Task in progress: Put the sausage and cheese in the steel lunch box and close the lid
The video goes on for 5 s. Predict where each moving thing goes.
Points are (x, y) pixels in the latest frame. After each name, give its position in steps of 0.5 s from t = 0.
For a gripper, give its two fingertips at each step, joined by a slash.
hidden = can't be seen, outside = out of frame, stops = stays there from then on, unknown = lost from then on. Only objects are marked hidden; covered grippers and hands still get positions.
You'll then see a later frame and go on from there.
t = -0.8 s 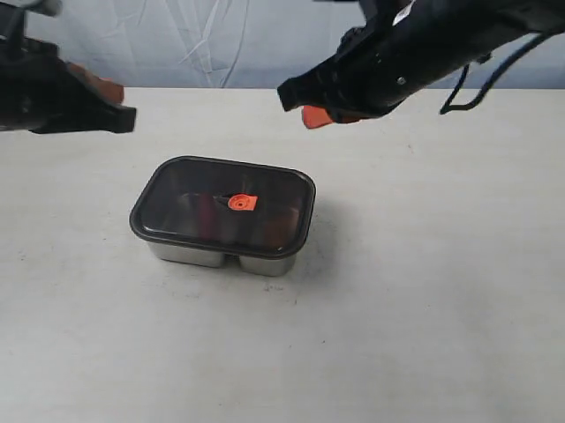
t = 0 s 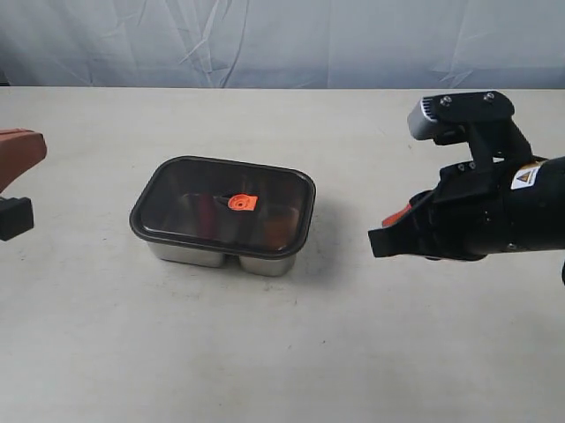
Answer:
robot's left gripper: (42, 143)/(43, 143) (42, 143)/(43, 144) (42, 143)/(43, 144) (42, 143)/(43, 144) (42, 143)/(43, 144) (26, 152)/(27, 153) outside outside outside outside outside
robot's right gripper: (388, 229)/(388, 229) (499, 135)/(499, 135) outside outside outside stops

